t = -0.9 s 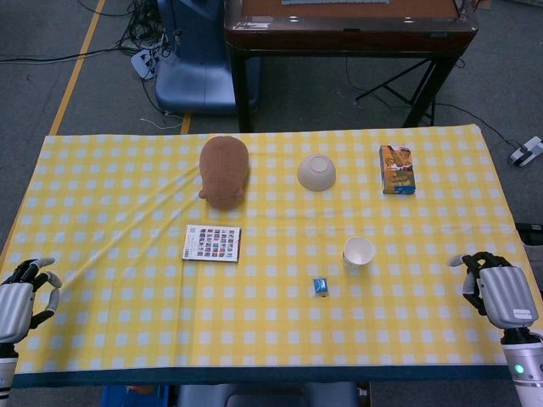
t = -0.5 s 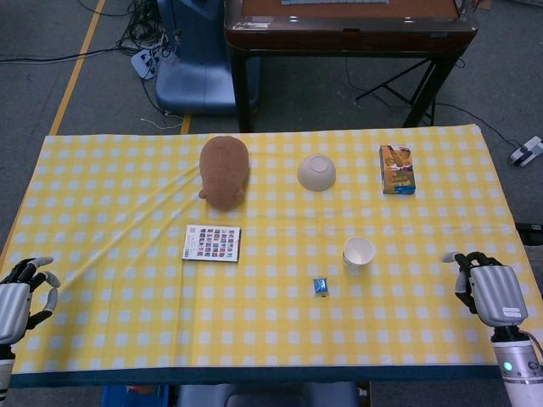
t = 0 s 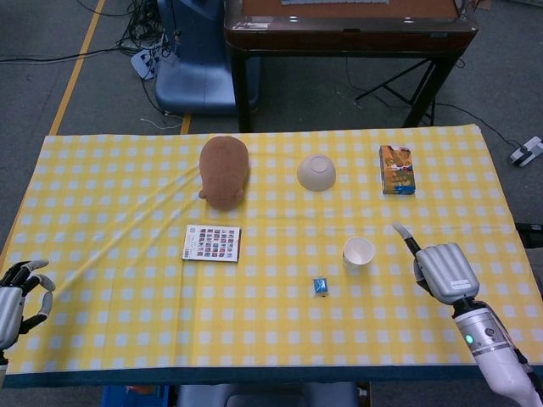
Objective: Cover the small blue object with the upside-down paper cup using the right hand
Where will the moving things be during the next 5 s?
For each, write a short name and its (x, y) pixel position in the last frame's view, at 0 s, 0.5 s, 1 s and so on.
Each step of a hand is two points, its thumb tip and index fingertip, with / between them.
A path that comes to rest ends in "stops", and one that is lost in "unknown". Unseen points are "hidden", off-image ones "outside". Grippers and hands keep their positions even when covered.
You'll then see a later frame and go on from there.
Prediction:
white paper cup: (358, 254) (358, 254) (358, 254) (358, 254) (358, 254) (358, 254) (354, 254) (346, 254) (356, 247) (351, 238) (350, 237)
right robot hand: (417, 259)/(394, 224) (386, 262)/(362, 227) (392, 281)/(367, 223) (384, 276)/(361, 220) (370, 274)/(350, 230) (359, 270)/(347, 238) (353, 268)/(350, 243) (349, 264)/(354, 239) (361, 262)/(364, 210) (373, 259)/(362, 215) (358, 255)/(342, 219)

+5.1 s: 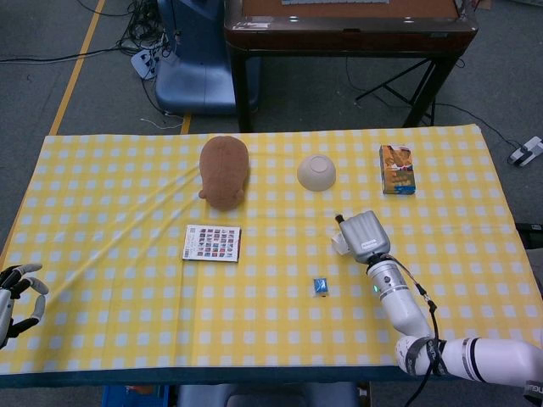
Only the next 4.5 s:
white paper cup: (350, 237) (350, 237) (350, 236) (346, 240) (333, 251) (323, 269) (320, 281) stops
right robot hand: (354, 254)/(338, 220) (348, 252)/(336, 227) (345, 250)/(331, 229) (340, 253)/(326, 233) (332, 263)/(323, 240) (326, 279)/(322, 253) (324, 290)/(323, 264) (323, 295)/(322, 269) (326, 295)/(323, 262) (331, 293)/(327, 248)

